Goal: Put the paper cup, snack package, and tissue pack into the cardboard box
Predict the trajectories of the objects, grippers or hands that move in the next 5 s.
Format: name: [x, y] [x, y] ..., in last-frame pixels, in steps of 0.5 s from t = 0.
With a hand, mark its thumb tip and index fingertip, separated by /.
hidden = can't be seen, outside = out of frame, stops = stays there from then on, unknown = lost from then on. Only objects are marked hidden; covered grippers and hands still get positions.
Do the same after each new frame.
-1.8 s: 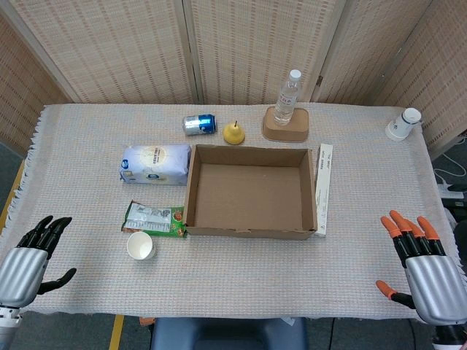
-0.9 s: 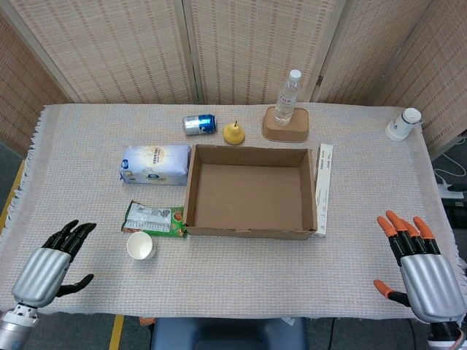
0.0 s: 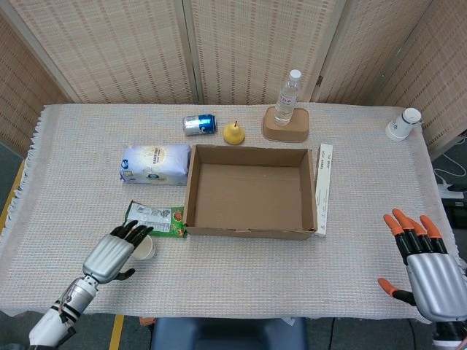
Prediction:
white paper cup: [141, 246] [141, 246] [141, 246] [141, 248] [139, 244] [140, 220] [186, 204] [232, 194] [257, 180] [256, 178] [259, 181]
left robot hand: [134, 271]/[153, 227] [133, 268]/[152, 228] [135, 266]/[151, 230] [138, 265]/[150, 234] [136, 258]/[147, 232] [134, 234]/[150, 206] [179, 215]/[202, 186] [209, 204]/[238, 170] [163, 203]/[188, 159] [128, 230]/[145, 190] [137, 235]/[152, 199]
right robot hand: [379, 279]/[385, 215] [379, 278]/[385, 214] [380, 277]/[386, 213] [380, 276]/[386, 213] [381, 275]/[387, 212] [381, 276]/[388, 212] [385, 275]/[394, 211] [389, 274]/[400, 210] [385, 276]/[393, 212] [380, 277]/[386, 213] [383, 276]/[390, 212]

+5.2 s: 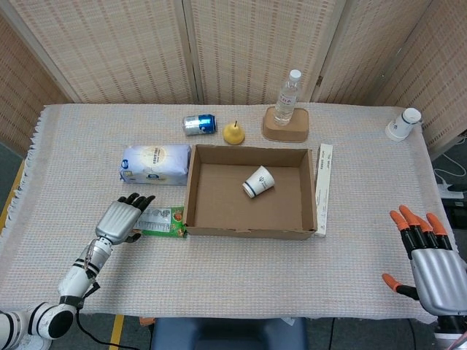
green snack package: [154, 219] [154, 219] [154, 220] [152, 220] [145, 215] [144, 199] [189, 182] [247, 190] [240, 207] [235, 212] [235, 212]
left robot hand: [140, 234]/[155, 197] [144, 238]/[159, 199] [148, 234]/[160, 198] [143, 233]/[151, 208] [133, 228]/[140, 207] [129, 213]/[139, 190] [172, 196]/[186, 172] [229, 204]/[243, 179] [212, 196]/[233, 157] [169, 186]/[188, 141] [158, 184]/[174, 141]
right robot hand: [383, 275]/[391, 211] [385, 272]/[394, 210] [386, 270]/[396, 208] [386, 270]/[396, 207] [386, 270]/[395, 207] [384, 271]/[392, 208] [387, 270]/[398, 207] [390, 269]/[402, 205] [388, 270]/[399, 205] [386, 270]/[396, 206] [390, 266]/[401, 204]

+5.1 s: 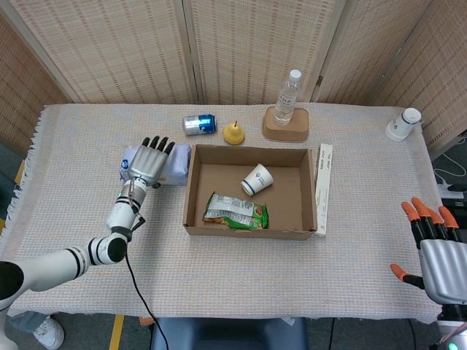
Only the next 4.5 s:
pale blue tissue pack: [155, 164] [155, 164] [155, 164] [155, 152] [180, 131] [235, 157] [257, 191] [241, 197] stops
left robot hand: [159, 184]/[174, 142] [154, 178]/[165, 138] [146, 182]/[159, 144] [145, 169]/[156, 135] [164, 151]/[179, 112] [214, 174]/[234, 136] [237, 200]/[257, 166] [194, 184]/[214, 142] [91, 197]/[89, 147] [63, 247]/[57, 199]
right robot hand: [391, 265]/[402, 203] [386, 265]/[396, 203] [381, 269]/[387, 208] [383, 268]/[391, 206] [381, 270]/[388, 207] [385, 270]/[394, 207] [391, 271]/[403, 207] [386, 272]/[396, 208] [382, 276]/[389, 212] [378, 278]/[384, 214]

